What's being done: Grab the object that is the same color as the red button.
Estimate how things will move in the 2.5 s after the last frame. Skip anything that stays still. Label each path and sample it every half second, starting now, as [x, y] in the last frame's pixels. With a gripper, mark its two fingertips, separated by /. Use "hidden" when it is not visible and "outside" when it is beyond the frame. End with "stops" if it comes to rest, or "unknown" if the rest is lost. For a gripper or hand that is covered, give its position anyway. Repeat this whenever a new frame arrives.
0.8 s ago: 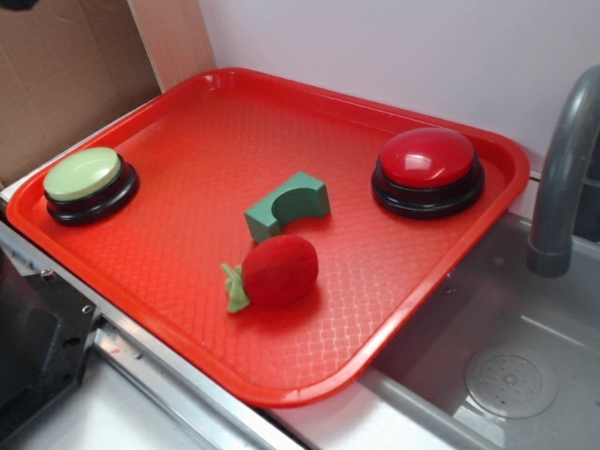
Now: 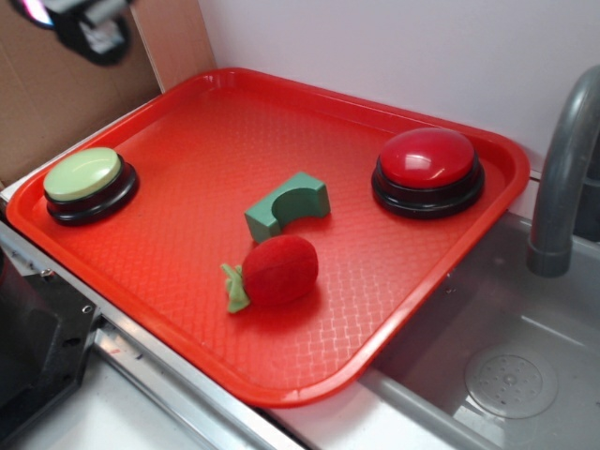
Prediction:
red plush strawberry: [274, 272] [274, 272] [274, 272] [270, 272] [265, 275] [247, 262]
robot's right gripper: [72, 28]/[114, 57] [205, 115]/[249, 160] [266, 226]/[324, 270] [278, 278]/[339, 316] [275, 289]/[327, 316] [260, 238]/[302, 260]

